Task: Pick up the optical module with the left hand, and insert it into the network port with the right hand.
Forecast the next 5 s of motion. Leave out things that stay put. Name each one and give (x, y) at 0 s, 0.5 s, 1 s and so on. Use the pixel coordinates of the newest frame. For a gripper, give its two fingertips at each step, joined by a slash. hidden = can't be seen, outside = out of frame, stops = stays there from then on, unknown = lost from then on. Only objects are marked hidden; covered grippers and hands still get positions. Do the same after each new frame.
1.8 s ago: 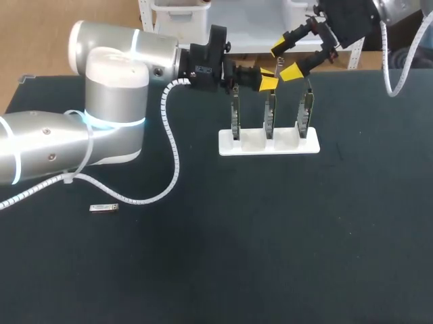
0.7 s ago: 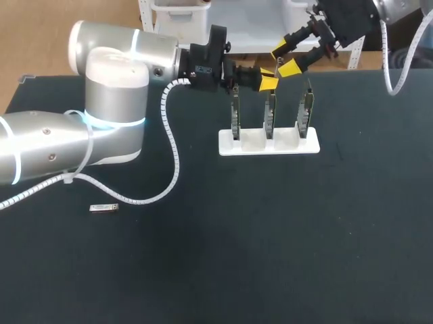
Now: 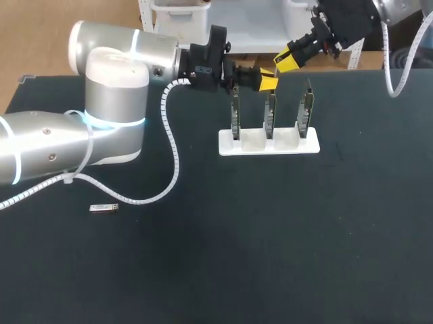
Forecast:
robot's left gripper: (275, 80)/(276, 82) (274, 74)/(277, 88) (273, 68)/(276, 91) (272, 64)/(274, 88) (261, 67)/(265, 91) (265, 68)/(268, 95) (265, 69)/(268, 96) (268, 65)/(271, 92) stops

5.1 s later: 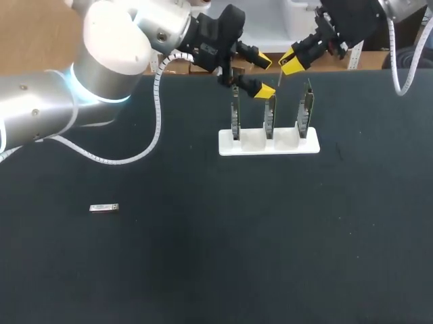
silver optical module: (281, 74) (279, 73) (277, 73) (275, 75) (273, 77) stops
robot's right gripper: (283, 69)/(282, 66) (282, 69)/(281, 65) (280, 68)/(279, 64) (276, 73)/(275, 69) stops

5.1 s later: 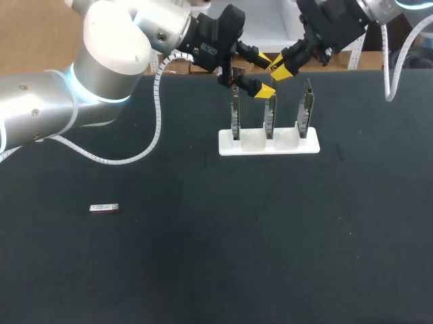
robot's right gripper: (274, 75)/(273, 71) (274, 78)/(273, 75) (273, 80)/(272, 76) (274, 85)/(271, 73) (287, 85)/(281, 62) (289, 85)/(283, 62) (290, 77)/(286, 61) (287, 67)/(286, 67) (279, 65)/(279, 65) (270, 64)/(270, 64) (268, 67)/(268, 66)

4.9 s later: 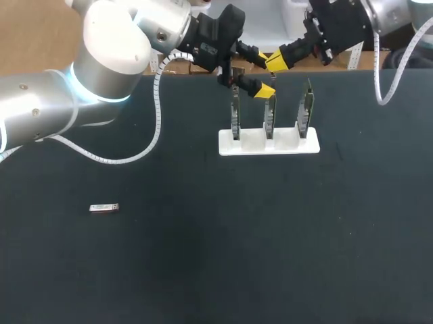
silver optical module: (272, 84) (272, 84) (272, 88) (272, 93) (272, 95) stops
robot's right gripper: (268, 66)/(268, 66) (270, 68)/(270, 68) (270, 74)/(270, 74) (271, 81)/(271, 80) (268, 84)/(268, 83) (267, 82)/(267, 81) (269, 82)/(269, 82) (270, 83)/(270, 83) (270, 85)/(270, 84) (271, 86)/(271, 86) (269, 81)/(269, 81)

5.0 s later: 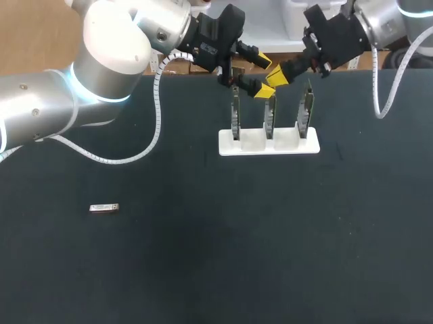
robot's left gripper: (268, 66)/(271, 92) (268, 66)/(271, 92) (268, 66)/(271, 92) (268, 66)/(271, 92) (268, 66)/(271, 92) (268, 66)/(271, 92) (268, 66)/(271, 92) (268, 60)/(271, 87) (219, 49)/(224, 80) (144, 89)/(146, 124) (143, 89)/(148, 122)
robot's right gripper: (269, 81)/(269, 81) (282, 73)/(282, 72) (310, 75)/(310, 75) (320, 80)/(320, 80) (323, 80)/(323, 80) (323, 82)/(323, 82) (325, 92)/(319, 75) (326, 95)/(318, 72) stops

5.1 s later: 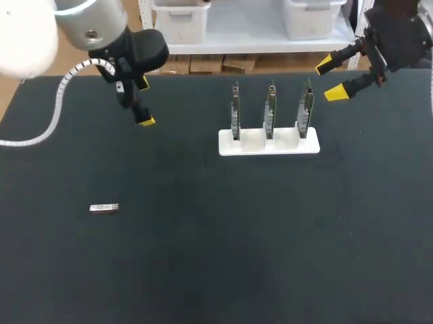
robot's left gripper: (144, 88)/(149, 121) (109, 121)/(114, 154) (82, 144)/(84, 179) (86, 162)/(88, 197) (94, 173)/(96, 208) (90, 183)/(92, 218) (93, 185)/(96, 219) (92, 187)/(94, 221) (94, 189)/(94, 224) (96, 192)/(95, 227) (96, 195)/(95, 230)

